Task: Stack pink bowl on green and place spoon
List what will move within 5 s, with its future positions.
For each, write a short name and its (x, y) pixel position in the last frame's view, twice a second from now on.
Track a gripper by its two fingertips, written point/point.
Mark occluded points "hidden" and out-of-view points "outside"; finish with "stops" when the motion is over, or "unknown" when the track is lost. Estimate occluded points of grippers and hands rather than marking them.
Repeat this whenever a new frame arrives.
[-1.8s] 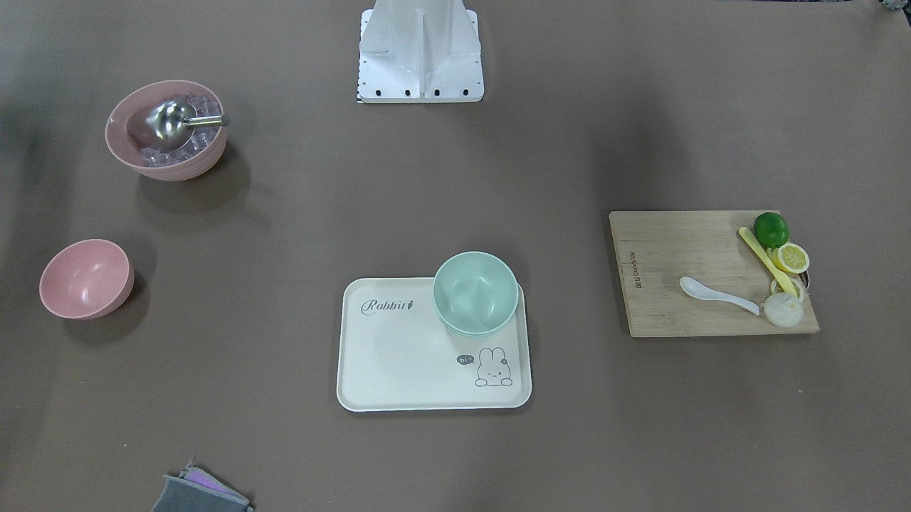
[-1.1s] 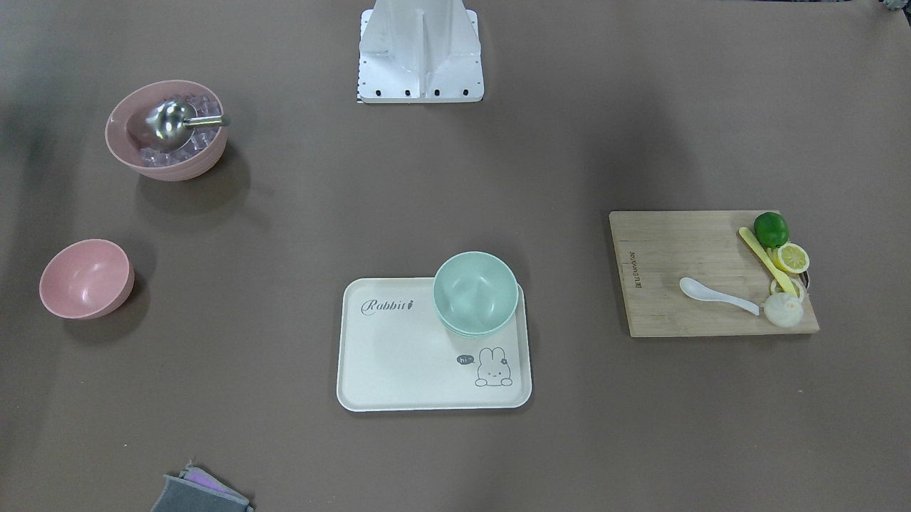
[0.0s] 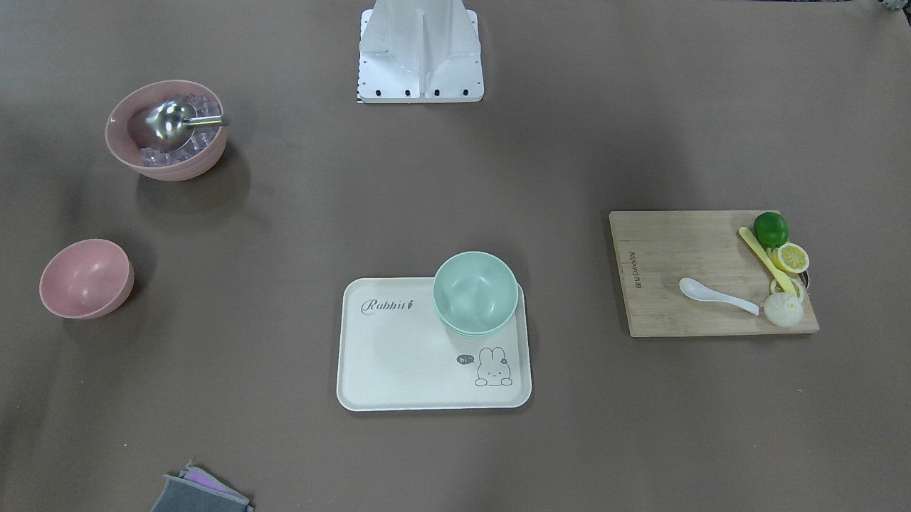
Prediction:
small pink bowl: (87, 279) (87, 279) (87, 279) (87, 279) (89, 277) (93, 273) (200, 286) (303, 291) (387, 287) (471, 283) (478, 284)
robot's left gripper: outside outside outside outside/(910, 253) outside/(906, 252) outside/(905, 252) outside/(891, 253) outside/(874, 255) outside/(865, 255) stops
robot's right gripper: outside (0, 238)/outside (36, 273)/outside (68, 281)/(20, 289) (56, 281)/(50, 282) (57, 283)/(55, 283) (125, 293)/(123, 293) (299, 288)/(297, 287) (413, 286)/(411, 285) (440, 275)/(437, 275) (439, 276)/(436, 276)

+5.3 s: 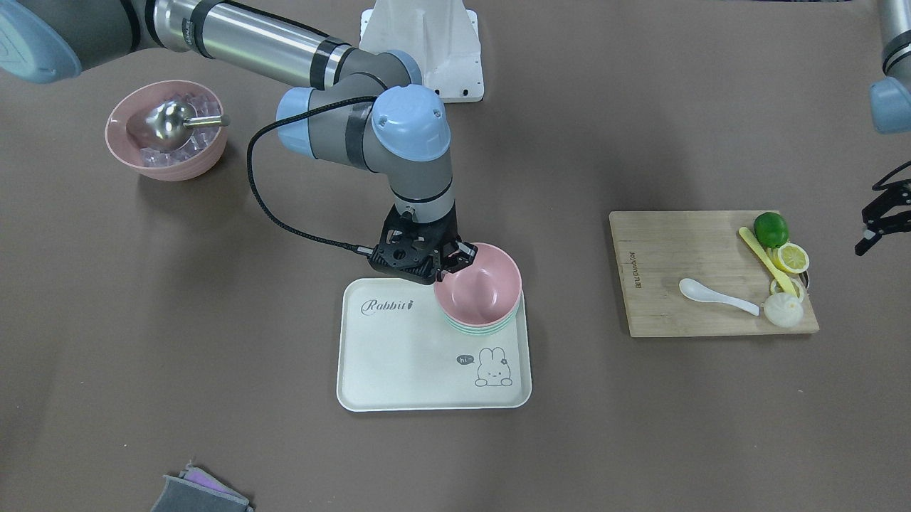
robot's left gripper: outside/(860, 255) outside/(857, 257) (862, 292)/(804, 264) (818, 302)/(766, 268) (805, 292)/(754, 277) (768, 285)/(734, 295) (746, 289)/(723, 311) (751, 287)/(729, 312) (742, 293)/(726, 312) (738, 299)/(726, 313) (729, 304)/(725, 309)
robot's right gripper: (439, 277)/(436, 277) (442, 290)/(416, 283) (356, 301)/(299, 299) (250, 309)/(188, 316) (181, 323)/(115, 328) (126, 322)/(60, 327) (0, 312)/outside outside outside outside outside

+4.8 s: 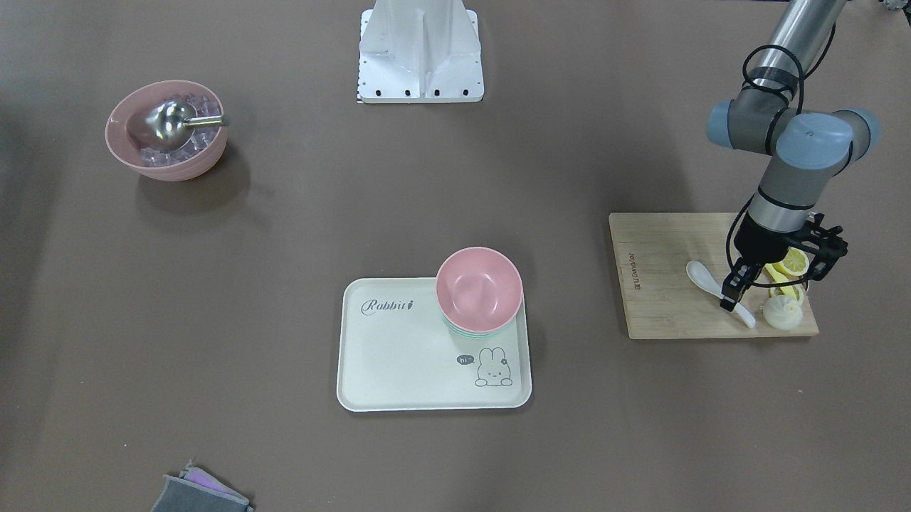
white spoon: (717, 290) (691, 296) (648, 304) (567, 315) (524, 318) (507, 314) (490, 311) stops
robot's left gripper: (733, 302)/(725, 311) (722, 304)/(718, 308) (669, 322)/(664, 327) (597, 332)/(590, 337) (514, 327)/(507, 332) (497, 315)/(490, 319) (505, 310)/(486, 320) (546, 273)/(494, 287) (662, 264)/(602, 262) (811, 260)/(747, 245) (904, 219)/(843, 209)

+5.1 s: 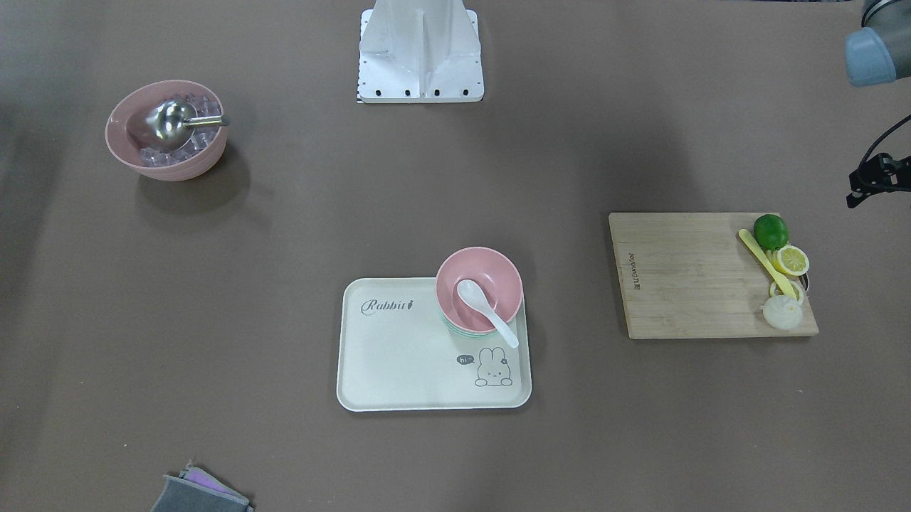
robot's left gripper: outside/(852, 205) outside/(879, 184) outside/(901, 172) outside outside outside stops

